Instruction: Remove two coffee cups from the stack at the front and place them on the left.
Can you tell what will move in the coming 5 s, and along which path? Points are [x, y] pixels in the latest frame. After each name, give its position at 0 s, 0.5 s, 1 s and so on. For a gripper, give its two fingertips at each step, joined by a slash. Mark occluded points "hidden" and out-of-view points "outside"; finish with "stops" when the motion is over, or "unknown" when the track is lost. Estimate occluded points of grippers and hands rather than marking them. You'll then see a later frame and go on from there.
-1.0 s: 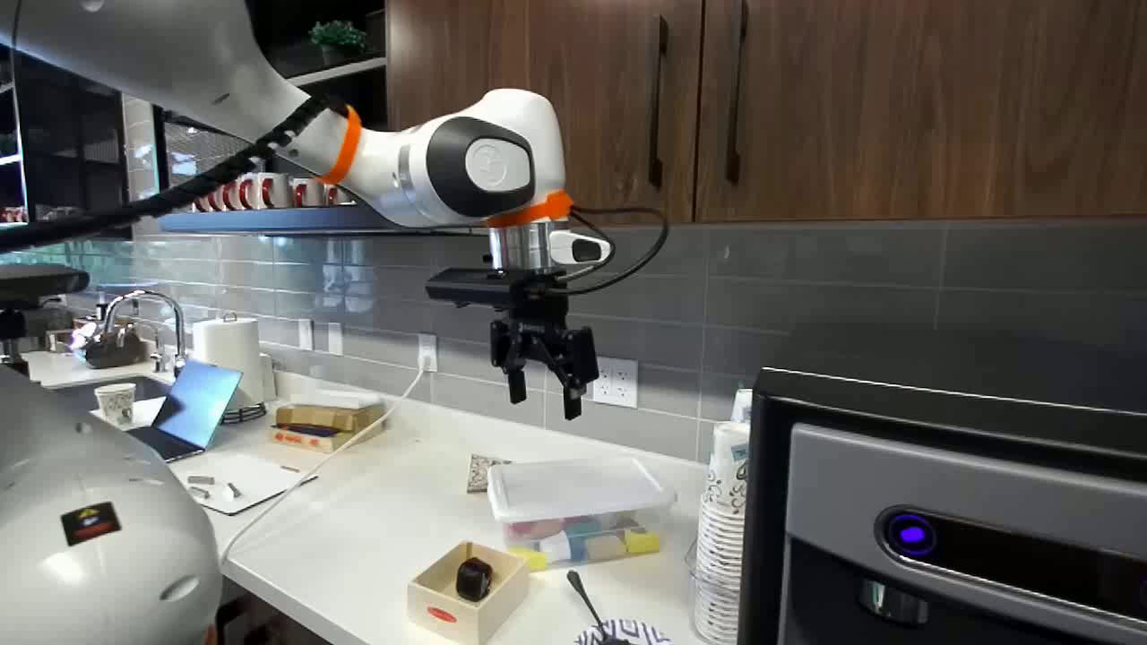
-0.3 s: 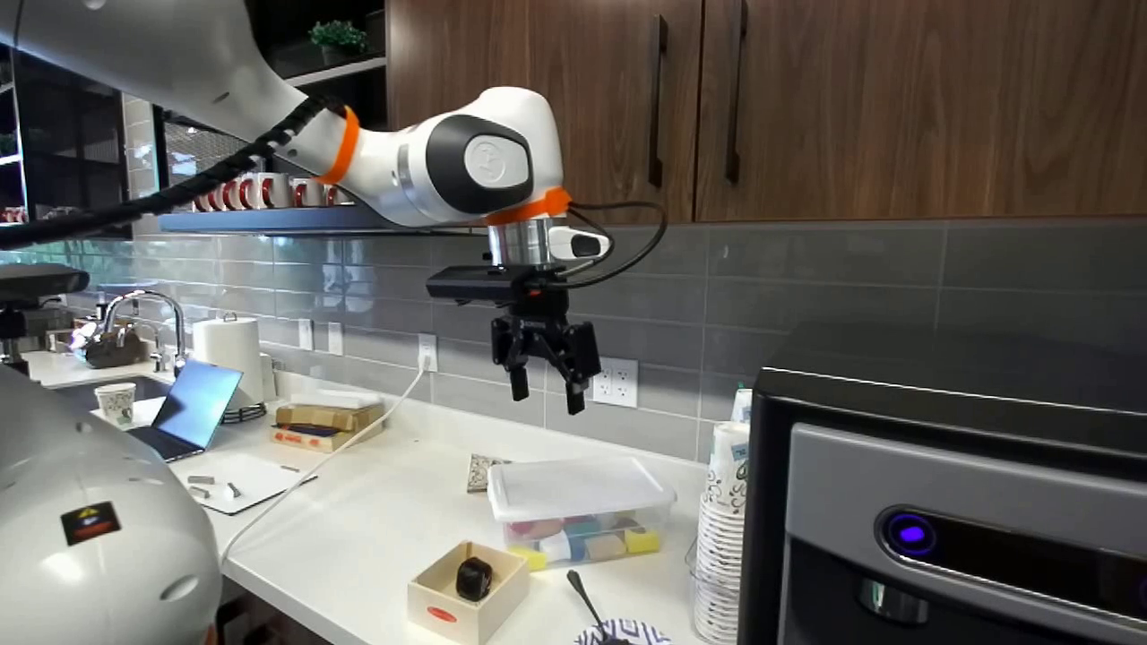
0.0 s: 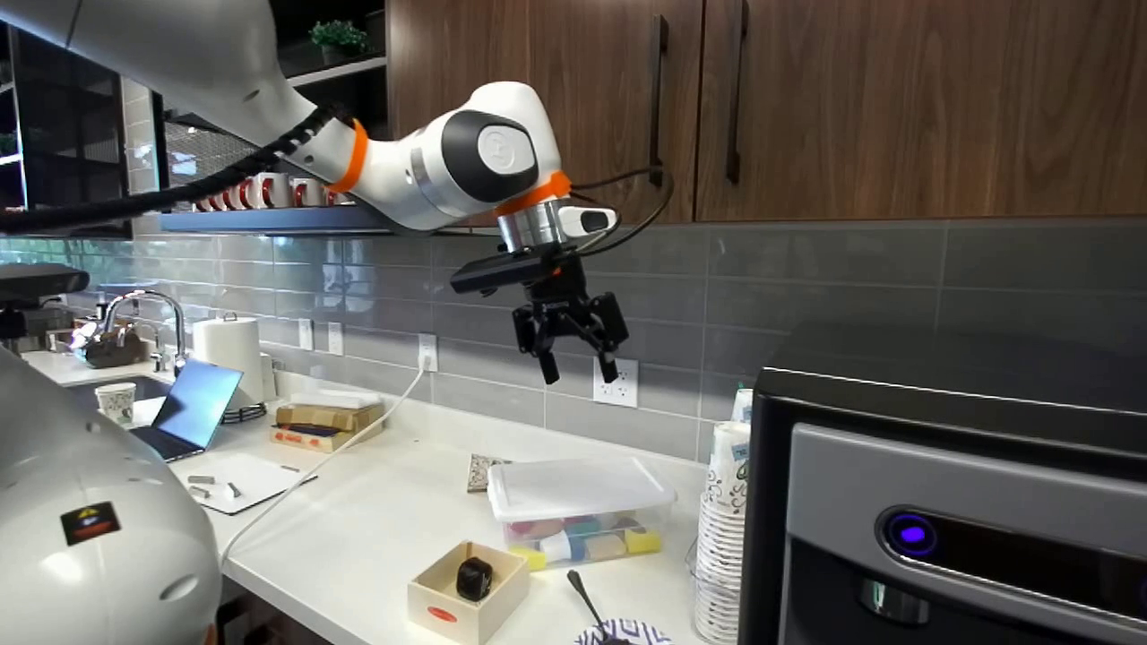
gripper: [610, 381]/[555, 384] [677, 378]/[619, 388] [709, 395]/[651, 406] [719, 412]/[663, 423] [733, 416]/[677, 427] [734, 429]/[695, 436] [726, 430]/[720, 431] [727, 428]/[723, 428] [727, 420]/[722, 421] [726, 422]/[721, 422] [700, 426]/[696, 426]

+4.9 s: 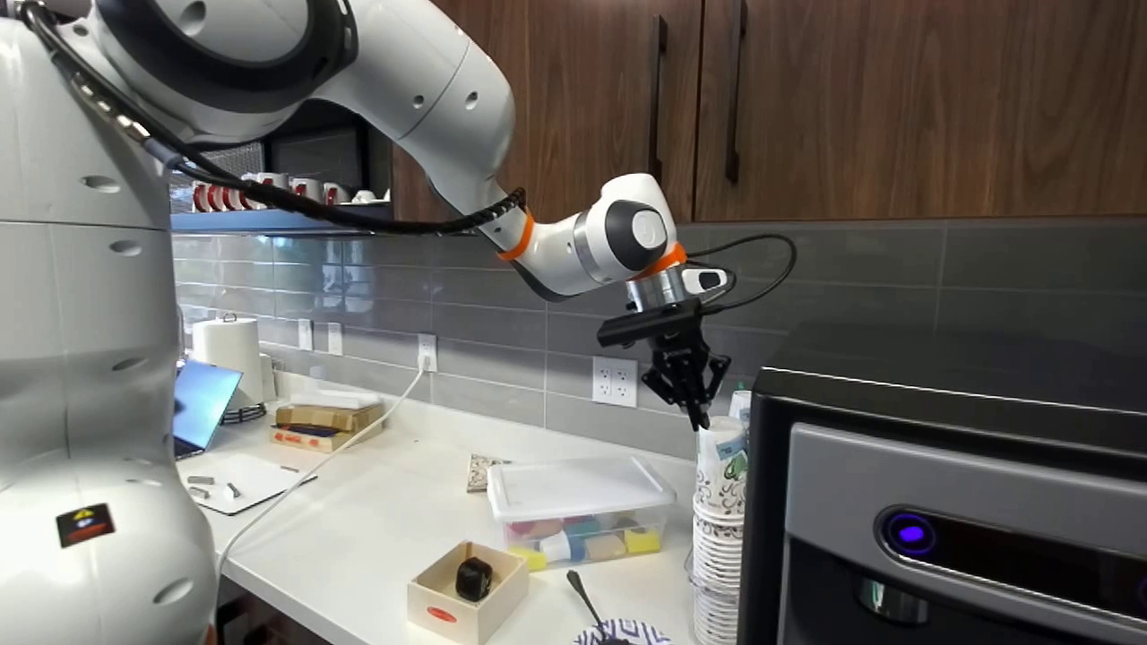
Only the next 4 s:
two nested patterned paper cups: [722, 469] [713, 437] [683, 382] [592, 391] [501, 418] [446, 460] [426, 500] [425, 512] [425, 523]
gripper: [707, 427]/[703, 428] [693, 396]/[689, 397] [658, 343]/[654, 344] [568, 353]/[564, 354] [484, 383]/[480, 384] [433, 425]/[429, 426] [416, 467]/[412, 468] [417, 475]/[413, 476] [432, 469]/[402, 478]

